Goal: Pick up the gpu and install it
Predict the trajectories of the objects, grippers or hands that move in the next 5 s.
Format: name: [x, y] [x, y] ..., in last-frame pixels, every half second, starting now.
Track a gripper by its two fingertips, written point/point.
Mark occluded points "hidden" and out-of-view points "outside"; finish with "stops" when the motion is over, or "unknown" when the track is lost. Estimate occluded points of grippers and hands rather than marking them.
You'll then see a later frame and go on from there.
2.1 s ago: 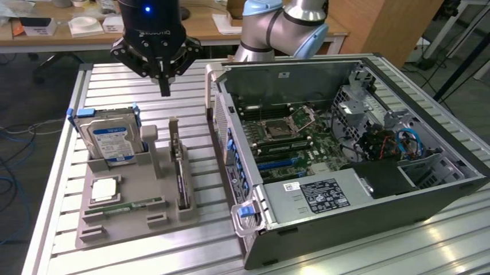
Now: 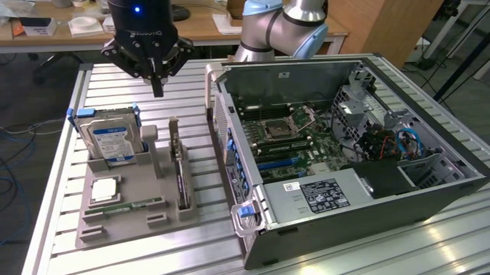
gripper: [159, 94]/[158, 94] [157, 94]/[157, 94] [156, 94]/[155, 94] [155, 94]/[155, 94] [155, 94]/[155, 94] [155, 94]/[155, 94] [161, 94]/[149, 95] [165, 94]/[145, 95] stops

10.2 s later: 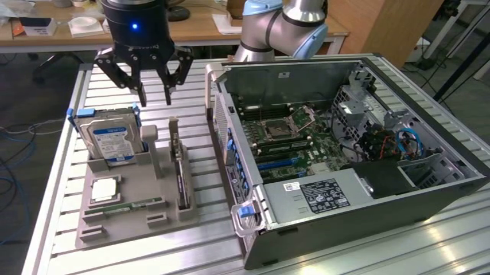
gripper: [168, 102]/[145, 103] [168, 103]/[146, 104] [168, 104]/[146, 105] [168, 104]/[146, 106] [168, 105]/[146, 107] [168, 107]/[146, 108] [169, 108]/[147, 109] [171, 109]/[149, 111] [174, 115]/[152, 116] stops

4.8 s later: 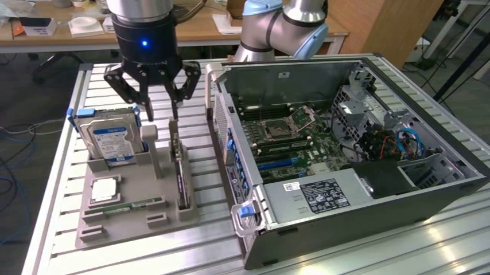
gripper: [175, 117]/[153, 118] [175, 118]/[153, 119] [176, 119]/[153, 121] [176, 120]/[154, 122] [178, 122]/[156, 124] [180, 124]/[158, 126] [183, 127]/[161, 128] [185, 129]/[163, 131] stops

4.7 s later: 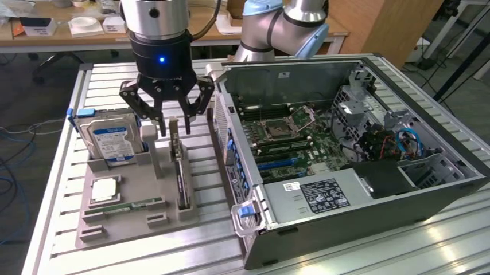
gripper: [187, 131]/[165, 133] [187, 131]/[165, 133] [187, 132]/[165, 134] [187, 134]/[166, 136] [187, 136]/[166, 137] [187, 137]/[166, 139] [188, 138]/[166, 140] stops

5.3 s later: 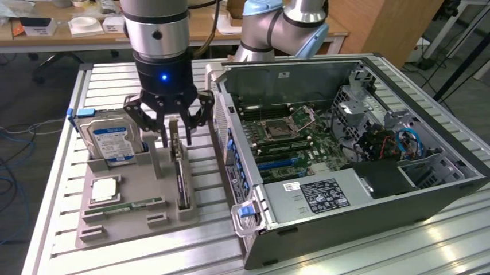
gripper: [188, 142]/[167, 144] [188, 144]/[167, 146] [188, 145]/[167, 147] [188, 146]/[168, 148] [188, 146]/[168, 149] [189, 147]/[168, 149] [189, 149]/[168, 151] [189, 151]/[168, 153] [189, 154]/[169, 156] [190, 156]/[169, 158] [190, 159]/[169, 161]

